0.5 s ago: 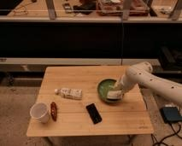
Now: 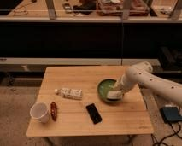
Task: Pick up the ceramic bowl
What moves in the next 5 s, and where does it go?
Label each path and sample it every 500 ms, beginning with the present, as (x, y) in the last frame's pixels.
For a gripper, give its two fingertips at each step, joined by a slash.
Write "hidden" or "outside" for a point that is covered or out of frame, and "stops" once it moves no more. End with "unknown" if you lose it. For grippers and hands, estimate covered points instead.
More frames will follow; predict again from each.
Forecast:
robot's right gripper: (122, 93)/(112, 89) (122, 93)/(112, 89) (122, 93)/(112, 89) (122, 93)/(112, 89) (123, 86)/(112, 84) (121, 80)/(111, 79) (126, 84)/(116, 83) (129, 88)/(120, 86) (130, 91)/(121, 88) (130, 90)/(121, 87) (126, 91)/(118, 87)

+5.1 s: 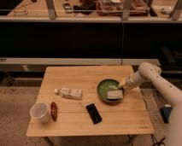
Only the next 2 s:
green ceramic bowl: (111, 91) (107, 91) (105, 89) (105, 83) (105, 77)
white rectangular eraser: (115, 95) (110, 95) (107, 93) (107, 88) (106, 82)
robot's right gripper: (125, 91)/(117, 88) (118, 93)/(114, 91) (115, 94)/(114, 93) (116, 85)/(115, 84) (116, 83)/(115, 82)

